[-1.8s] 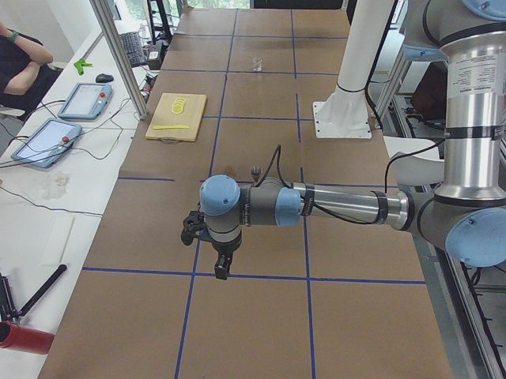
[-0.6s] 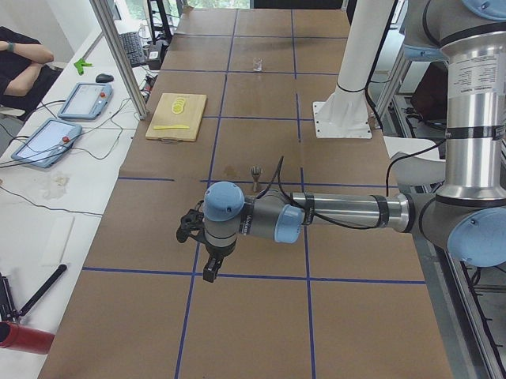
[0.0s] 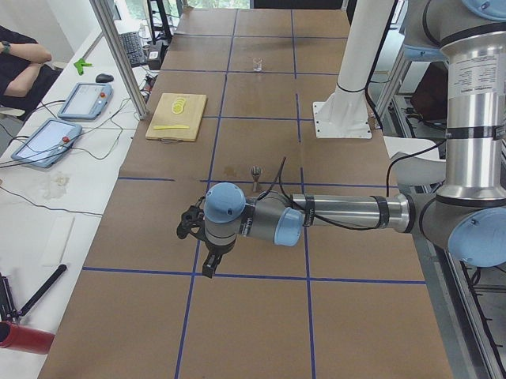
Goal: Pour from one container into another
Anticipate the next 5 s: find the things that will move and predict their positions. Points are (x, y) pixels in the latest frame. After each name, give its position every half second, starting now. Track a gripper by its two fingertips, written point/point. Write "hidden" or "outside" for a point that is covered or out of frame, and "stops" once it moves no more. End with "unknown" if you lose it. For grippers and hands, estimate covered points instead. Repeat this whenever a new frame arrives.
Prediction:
robot's left gripper: (212, 271)/(225, 244) (194, 253)/(212, 230) (186, 231)/(207, 210) (195, 207)/(217, 189) (215, 194)/(231, 176) (224, 188)/(238, 169) (232, 183)/(244, 164) (240, 182)/(249, 164) (247, 178)/(255, 161) stops

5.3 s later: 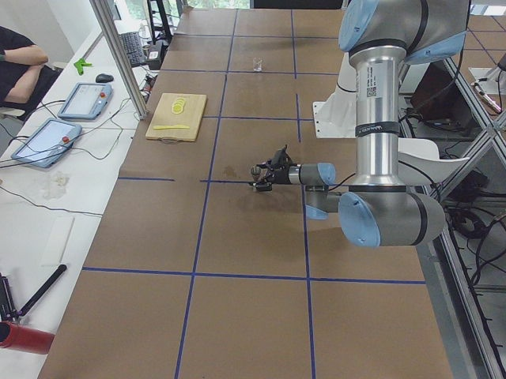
steel jigger: (255, 179) (255, 179) (255, 179) (255, 179) (255, 179) (255, 179) (255, 179) (257, 173) (262, 164) (262, 151) (258, 137)
robot's left gripper: (249, 183)/(257, 168) (249, 185)/(255, 172) (249, 186)/(254, 176) (250, 185)/(254, 177) (251, 185)/(255, 178) (252, 184)/(255, 178) (252, 182)/(254, 178) (254, 179)/(256, 175) (259, 166)/(262, 163) (259, 152)/(263, 150) (254, 141)/(258, 140)

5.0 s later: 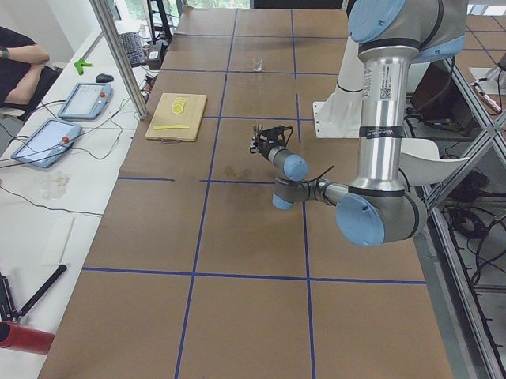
steel jigger: (258, 136) (246, 114) (240, 97) (244, 93) (247, 88) stops
robot's left gripper: (254, 140)/(258, 139) (242, 118)/(246, 118) (236, 98)/(240, 98) (239, 92)/(243, 92) (247, 91)/(252, 91) stops
robot's right gripper: outside outside outside outside outside (247, 14)/(250, 7) (247, 30)/(251, 24) (250, 40)/(254, 33) (252, 51)/(255, 43) (253, 57)/(257, 48) (254, 63)/(258, 54)

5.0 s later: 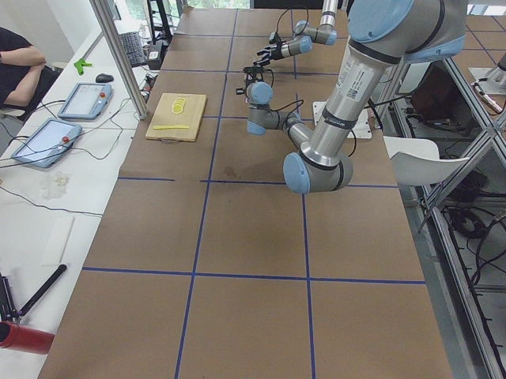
small clear glass cup: (258, 65) (258, 65) (258, 65) (258, 65) (257, 64) (257, 61) (256, 59) (254, 56) (250, 55) (245, 53) (244, 54)
robot's right gripper: (254, 63)/(258, 54) (255, 66)/(259, 57) (256, 68)/(259, 60) (257, 69)/(259, 61) (256, 68)/(259, 62) (256, 68)/(258, 62) (255, 65)/(257, 60) (253, 58)/(254, 53) (250, 55)/(249, 49) (244, 57)/(243, 50) (239, 60)/(238, 52)

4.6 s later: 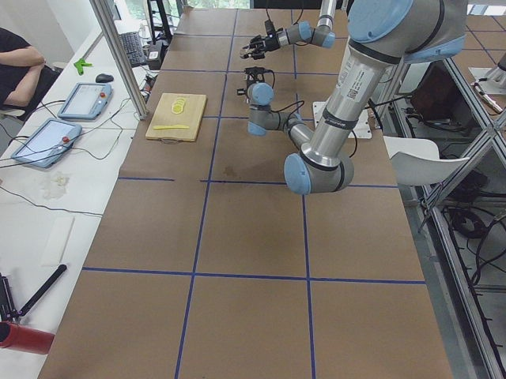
small clear glass cup: (244, 53) (243, 55) (242, 57) (243, 59) stops
robot's right gripper: (242, 58)/(241, 51) (238, 60)/(238, 51) (241, 62)/(241, 52) (247, 66)/(246, 56) stops

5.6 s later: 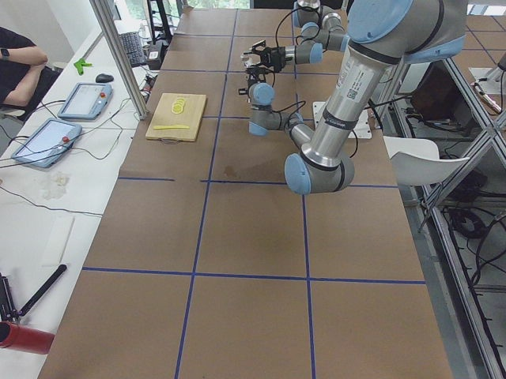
small clear glass cup: (247, 60) (247, 60) (247, 60) (247, 59) (246, 58) (246, 56) (247, 56) (248, 55) (245, 54) (241, 53) (238, 52)
robot's right gripper: (247, 65)/(246, 54) (247, 65)/(245, 54) (247, 64)/(245, 54) (247, 64)/(245, 54) (247, 64)/(245, 53) (247, 62)/(246, 51) (249, 62)/(247, 51) (250, 61)/(248, 50) (252, 61)/(250, 52) (244, 60)/(243, 51) (238, 58)/(237, 49)

